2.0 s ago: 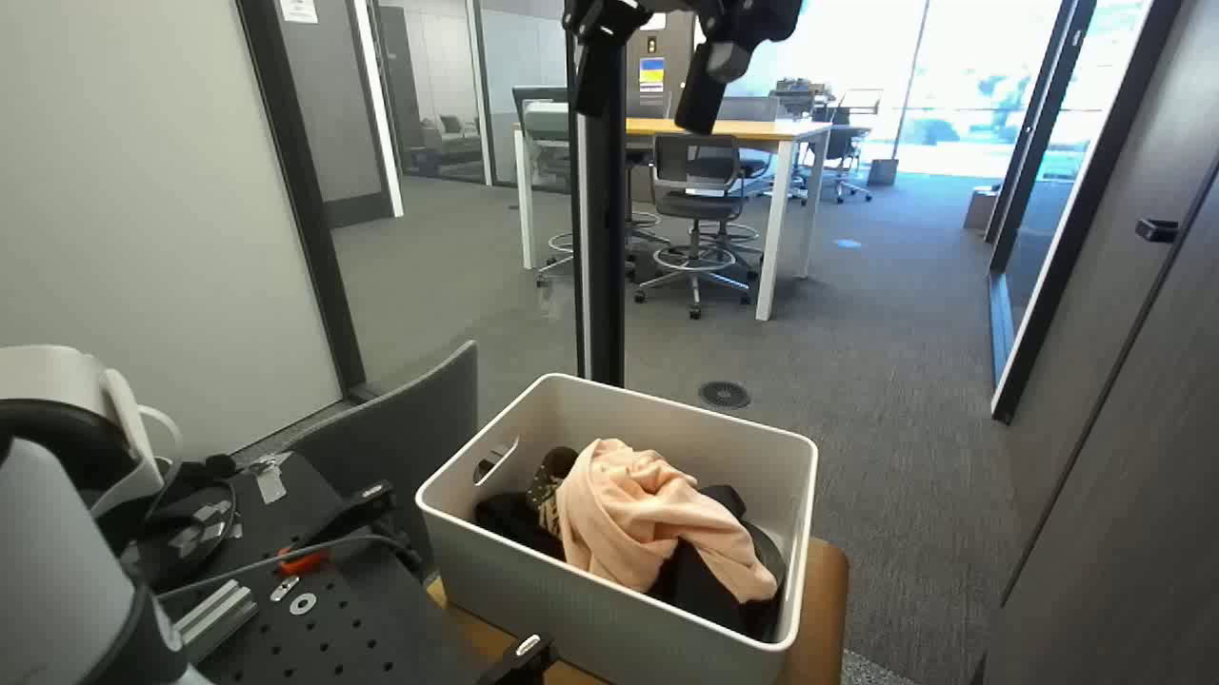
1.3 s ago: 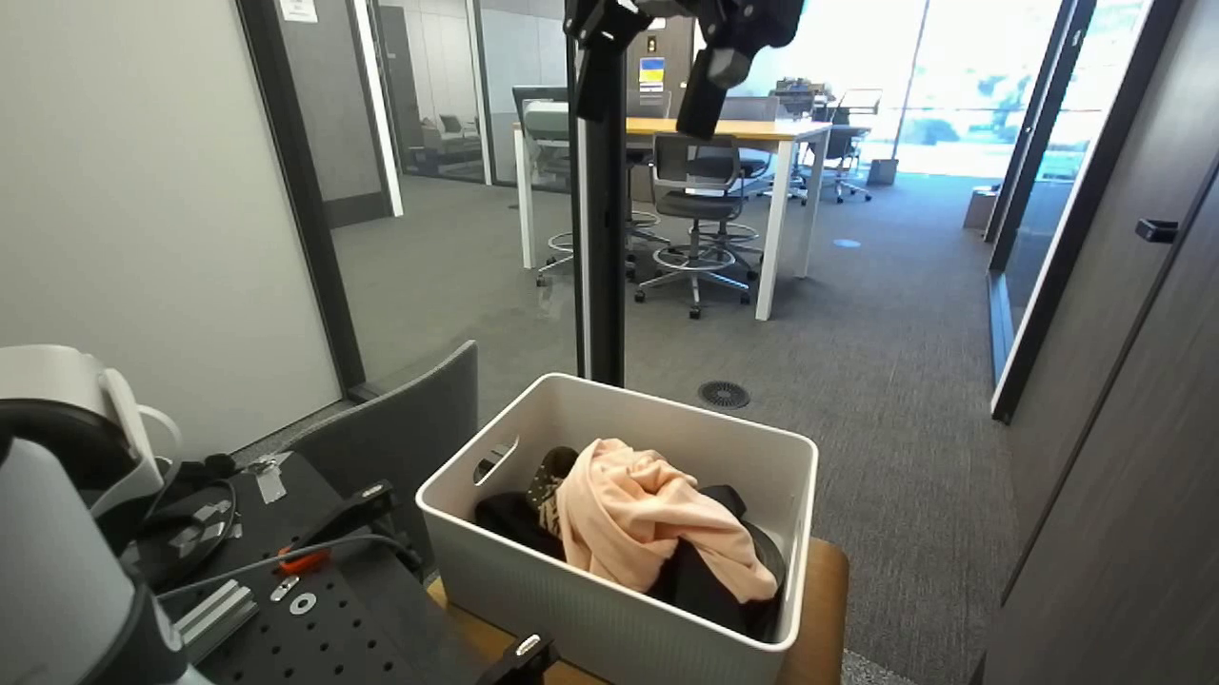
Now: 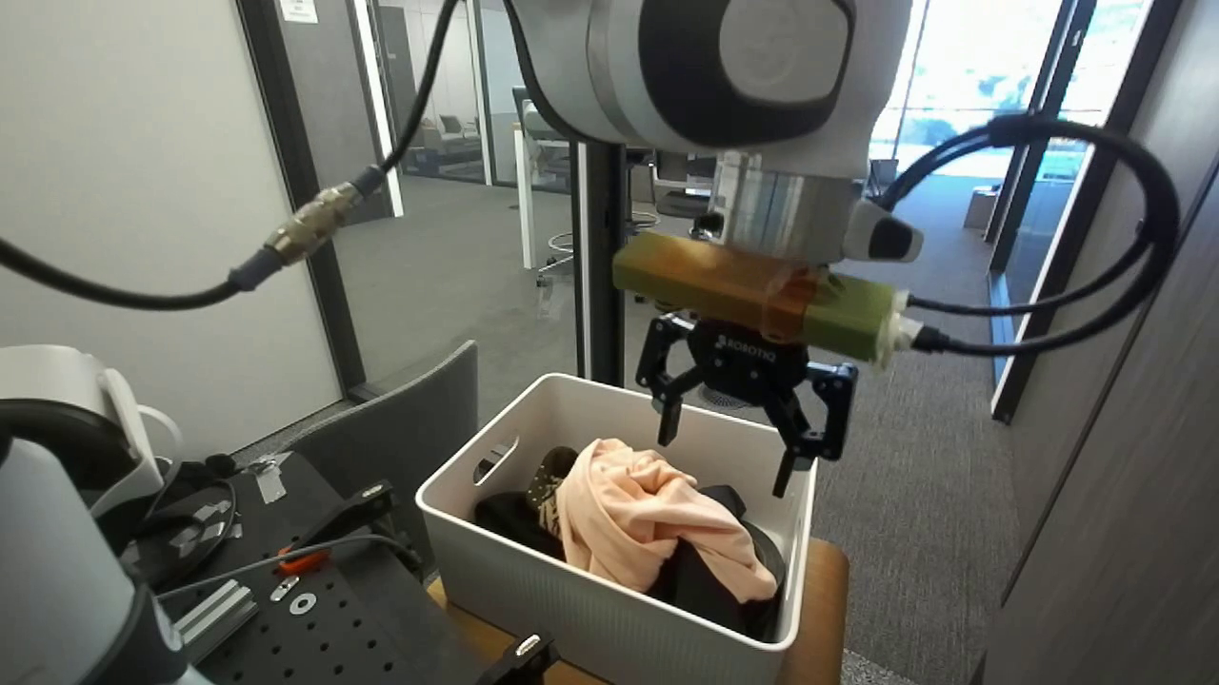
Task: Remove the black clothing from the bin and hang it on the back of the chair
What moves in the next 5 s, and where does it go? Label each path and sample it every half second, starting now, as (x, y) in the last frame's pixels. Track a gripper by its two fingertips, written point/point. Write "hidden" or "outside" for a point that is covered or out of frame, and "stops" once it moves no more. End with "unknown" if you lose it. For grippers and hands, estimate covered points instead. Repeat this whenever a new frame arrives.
black clothing: (667, 554) (667, 554) (667, 555) (667, 558) (667, 562) (668, 564) (670, 566) (676, 569) (676, 569) (669, 557) (642, 516)
peach cloth: (646, 518) (646, 518) (644, 518) (640, 519) (636, 521) (637, 523) (642, 525) (648, 527) (648, 525) (636, 508) (606, 470)
gripper: (777, 489)/(672, 444) (745, 545)/(654, 497) (721, 568)/(640, 521) (696, 596)/(619, 545) (694, 626)/(619, 569) (711, 630)/(634, 575) (728, 631)/(652, 578) (736, 622)/(667, 579) (712, 610)/(684, 592) (686, 562)/(675, 555) (659, 464)/(648, 459)

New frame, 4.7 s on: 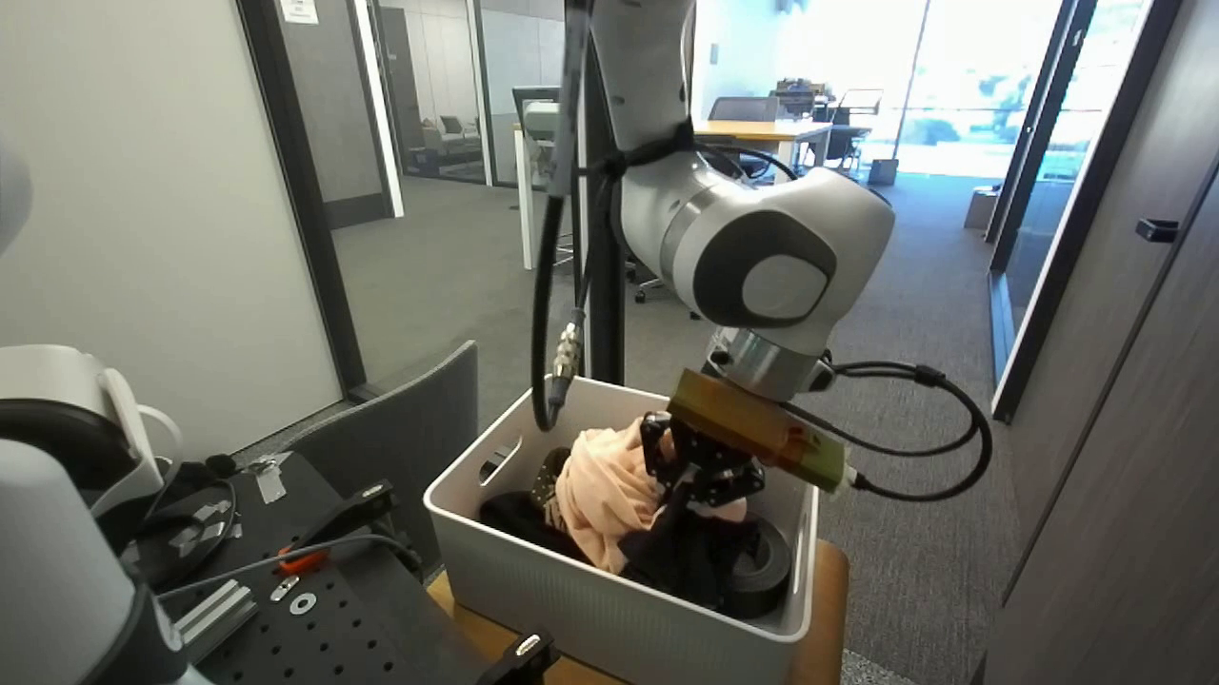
black clothing: (659, 540) (627, 495) (604, 462) (609, 461) (613, 460) (613, 489) stops
peach cloth: (625, 491) (590, 453) (559, 436) (552, 471) (560, 487) (558, 500) stops
gripper: (672, 518)/(662, 513) (651, 424)/(640, 421) (607, 422)/(596, 421) (614, 447)/(605, 450) (627, 451)/(620, 458) (620, 465)/(592, 484) (641, 413)/(576, 437) (617, 339)/(566, 363) (576, 350)/(536, 376) (560, 404)/(525, 429) (568, 438)/(543, 463)

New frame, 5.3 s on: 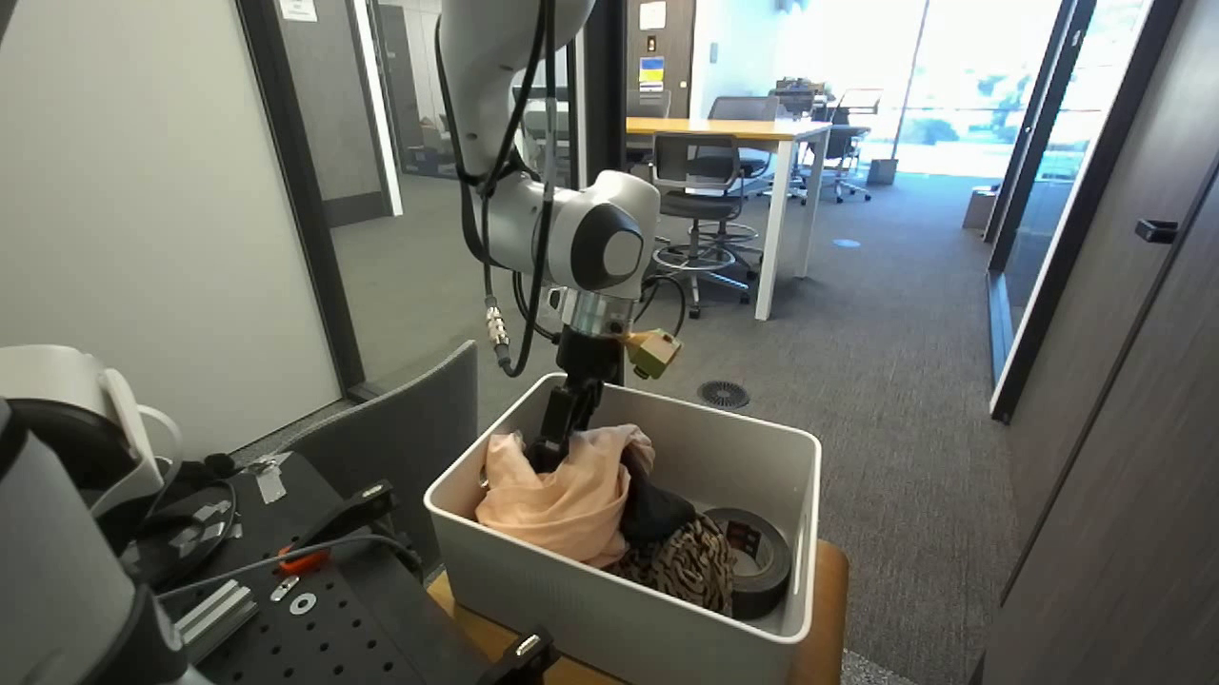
black clothing: (609, 487) (609, 487) (609, 487) (609, 487) (606, 477) (593, 440) (574, 381) (554, 321) (516, 279) (474, 268) (448, 279)
peach cloth: (564, 497) (564, 497) (564, 497) (564, 497) (562, 491) (559, 480) (556, 476) (554, 472) (555, 485) (559, 501) (560, 502)
gripper: (576, 442)/(554, 466) (584, 440)/(562, 464) (582, 450)/(568, 465) (578, 459)/(575, 462) (568, 456)/(565, 458) (556, 396)/(551, 397) (539, 315)/(534, 316) (508, 248)/(503, 247) (465, 193)/(459, 192) (406, 169)/(400, 168) (384, 189)/(378, 188)

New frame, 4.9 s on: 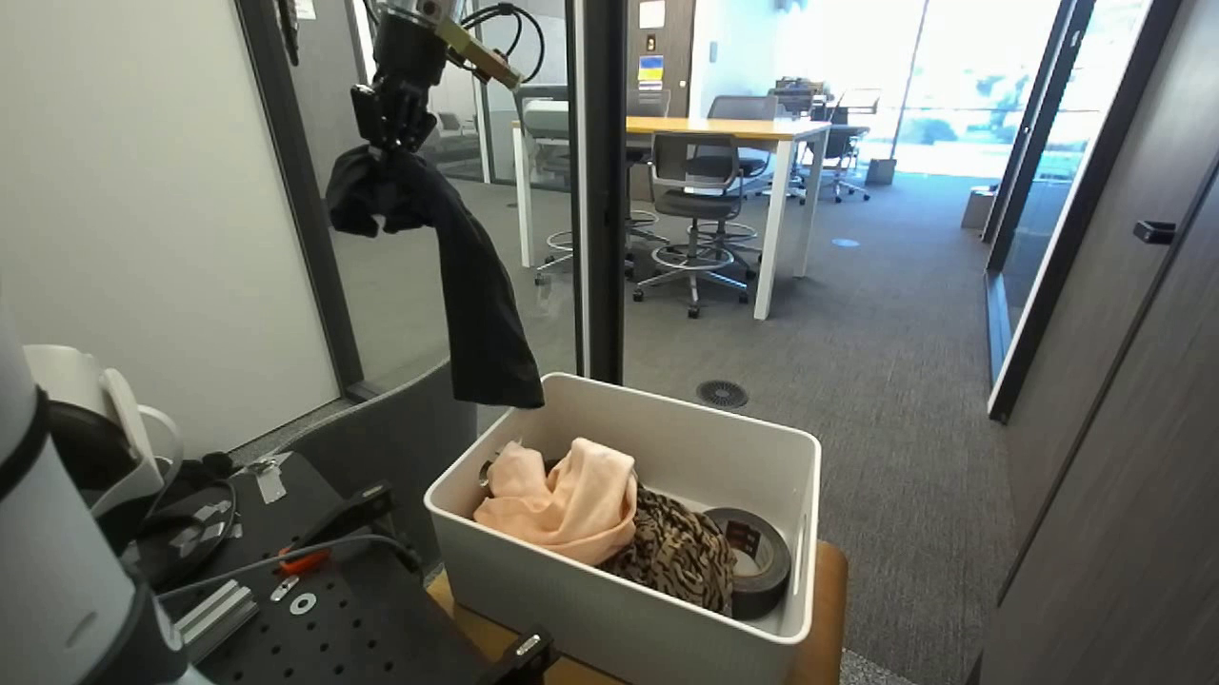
black clothing: (450, 274) (441, 312) (429, 343) (420, 375) (406, 397) (406, 404) (409, 411) (419, 424) stops
gripper: (384, 183)/(378, 182) (385, 237)/(379, 236) (392, 269)/(386, 269) (376, 314)/(370, 314) (351, 343)/(345, 344) (363, 345)/(356, 346) (381, 343)/(361, 344) (411, 336)/(366, 335) (473, 342)/(423, 335) (518, 287)/(451, 273) (535, 217)/(445, 204)

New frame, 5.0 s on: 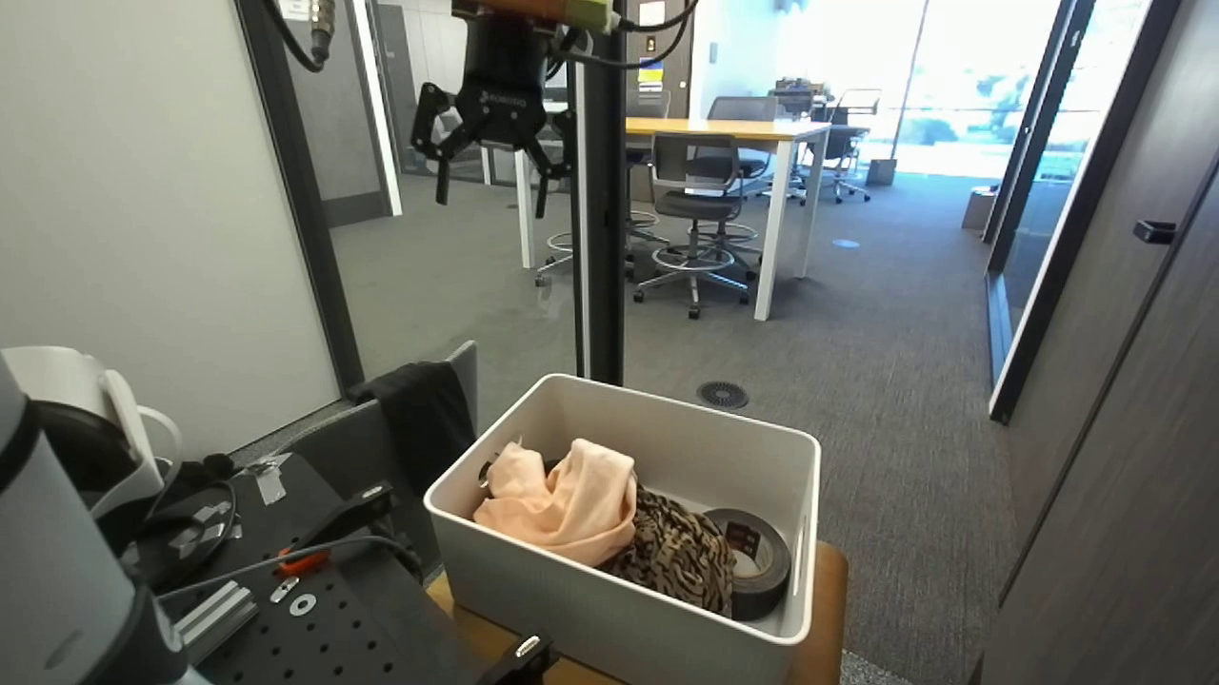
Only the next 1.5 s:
gripper: (535, 217)/(445, 204) (505, 118)/(392, 106) (452, 47)/(351, 51) (477, 89)/(393, 89)

